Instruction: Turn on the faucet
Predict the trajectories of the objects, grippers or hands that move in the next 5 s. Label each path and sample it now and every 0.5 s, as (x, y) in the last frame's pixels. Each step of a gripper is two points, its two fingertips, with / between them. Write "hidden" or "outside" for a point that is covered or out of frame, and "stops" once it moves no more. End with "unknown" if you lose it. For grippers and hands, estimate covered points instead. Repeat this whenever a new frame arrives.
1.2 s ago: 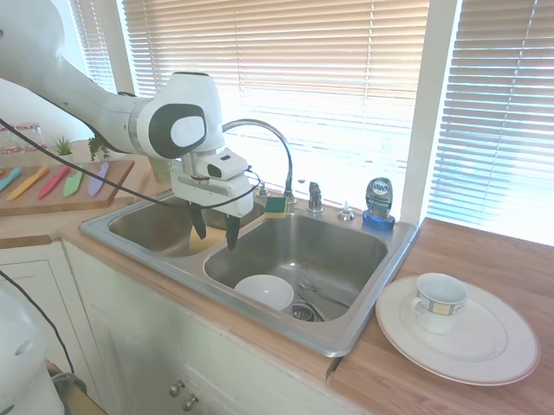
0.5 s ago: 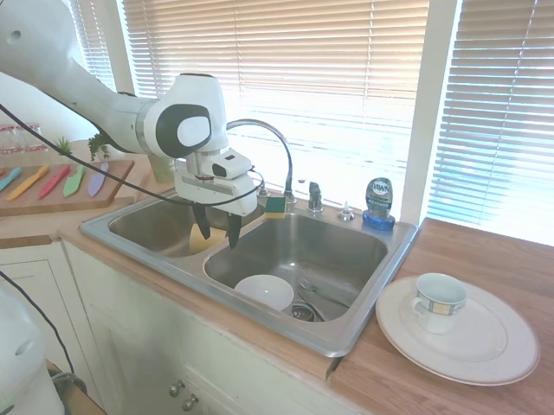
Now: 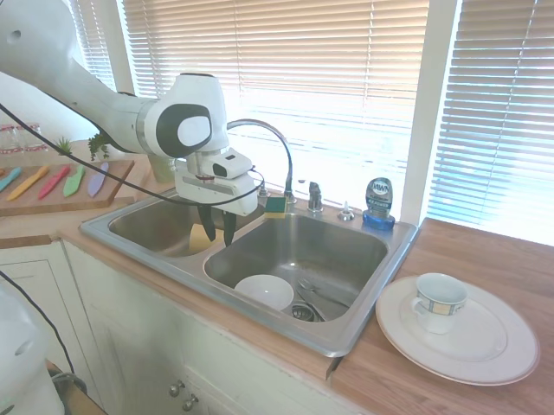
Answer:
chrome faucet lever: (314, 189) (314, 189) (314, 189) (314, 189) (314, 189) (314, 182) (316, 176) stops
gripper: (231, 244)/(215, 239) (228, 243)/(223, 241) (245, 234)/(245, 234) (284, 209)/(284, 209) (299, 192)/(299, 192) (304, 185)/(304, 185) (311, 173)/(311, 173) (306, 188)/(306, 188) (291, 215)/(291, 215) (254, 232)/(254, 232) (237, 241)/(237, 241)

